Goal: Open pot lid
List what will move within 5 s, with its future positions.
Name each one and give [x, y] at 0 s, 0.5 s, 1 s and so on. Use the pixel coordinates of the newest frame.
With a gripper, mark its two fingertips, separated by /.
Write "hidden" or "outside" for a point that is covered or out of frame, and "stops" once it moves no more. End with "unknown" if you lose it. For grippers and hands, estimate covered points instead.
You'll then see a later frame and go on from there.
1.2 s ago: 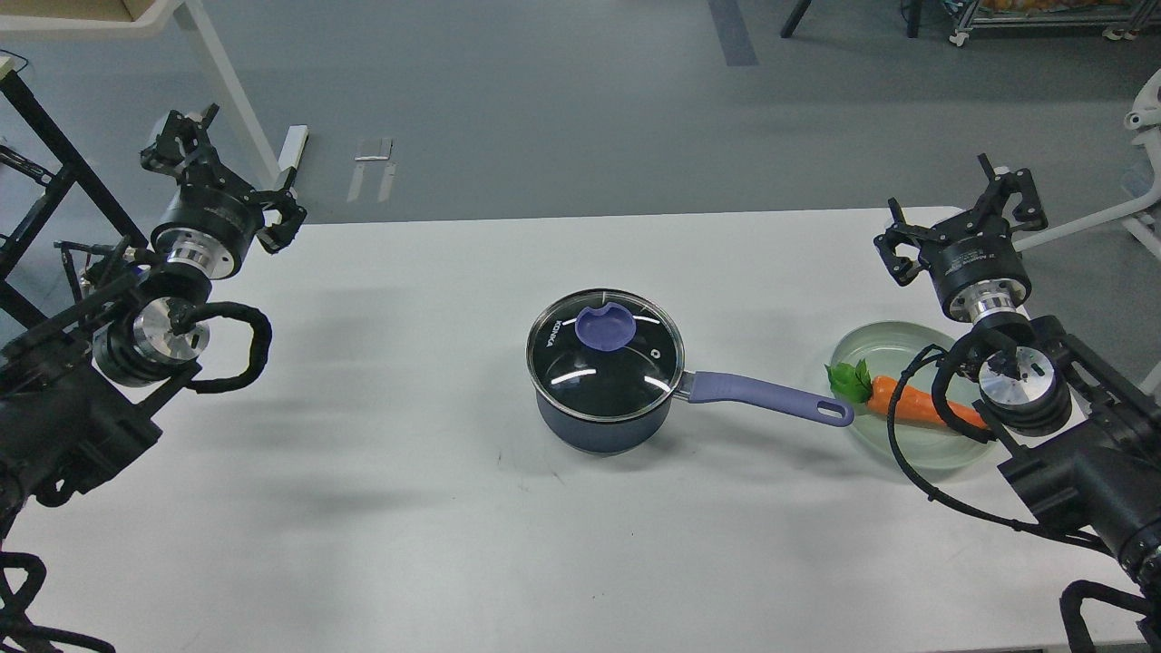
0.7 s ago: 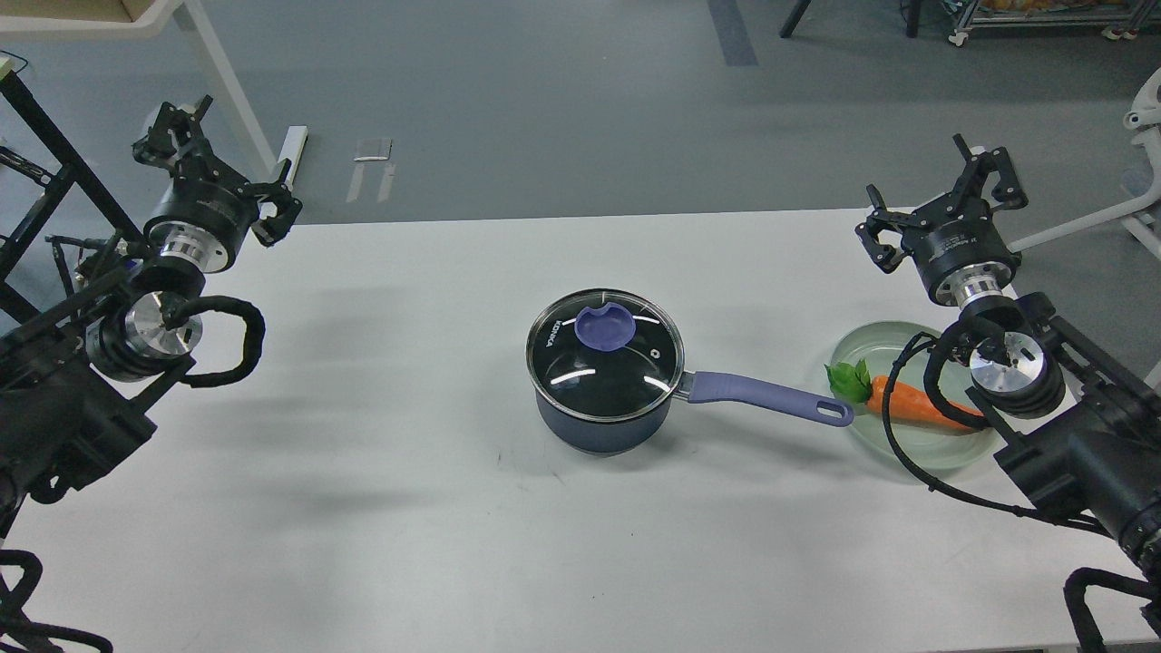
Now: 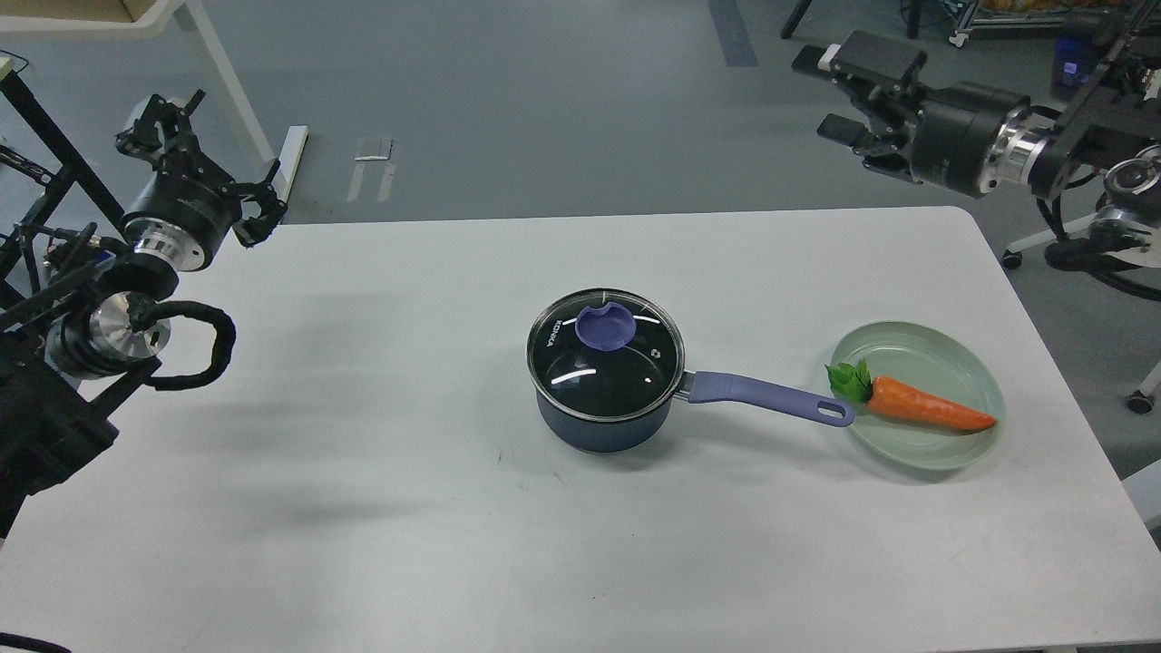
glass lid with purple knob: [604, 354] [604, 354] [604, 354] [605, 354] [605, 354] [607, 346] [599, 344] [580, 352] stops
blue saucepan with purple handle: [626, 375] [626, 375] [626, 375] [627, 375] [627, 376] [628, 370] [620, 367] [602, 374] stops
robot's left gripper: [195, 93]/[266, 155] [206, 94]/[272, 161] [215, 68]/[279, 138] [225, 54]/[286, 127] outside/[412, 48] [601, 160]/[544, 149] [596, 290]/[553, 231] [633, 316]/[590, 258] [622, 345]/[580, 291] [597, 351]/[567, 314] [583, 334]/[567, 313]
robot's right gripper: [820, 39]/[832, 111] [765, 344]/[811, 299] [768, 434]/[798, 386] [767, 428]/[790, 388] [767, 432]/[783, 404] [767, 420]/[779, 399] [758, 420]/[769, 400] [739, 429]/[750, 408] [732, 427]/[742, 405] stops

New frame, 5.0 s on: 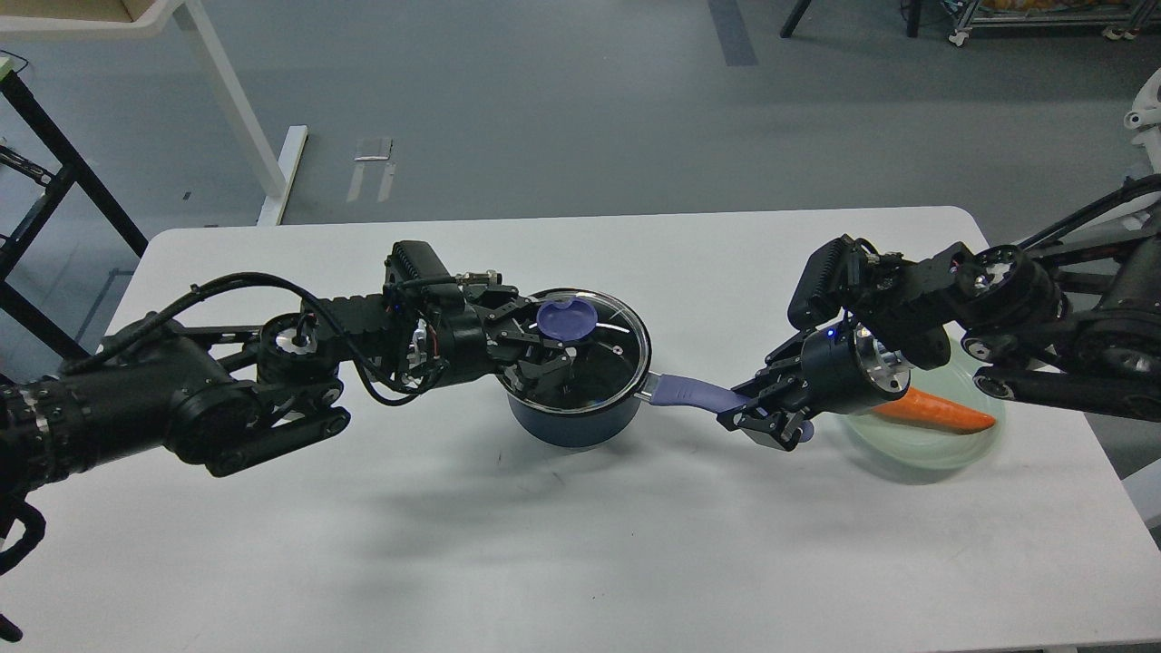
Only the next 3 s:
glass lid with purple knob: [573, 352] [414, 334] [271, 349] [273, 369] [276, 389] [278, 401] [278, 401]
robot's left gripper: [583, 334]/[567, 313] [420, 259]/[400, 240] [275, 339]/[252, 326] [281, 384]/[257, 371] [299, 393]/[243, 366] [225, 186]/[178, 216] [245, 65]/[269, 138]
robot's right gripper: [731, 423]/[742, 401] [733, 420]/[744, 398] [733, 420]/[744, 398] [733, 423]/[744, 400] [731, 430]/[751, 388] [692, 309]/[737, 267] outside/[815, 36]

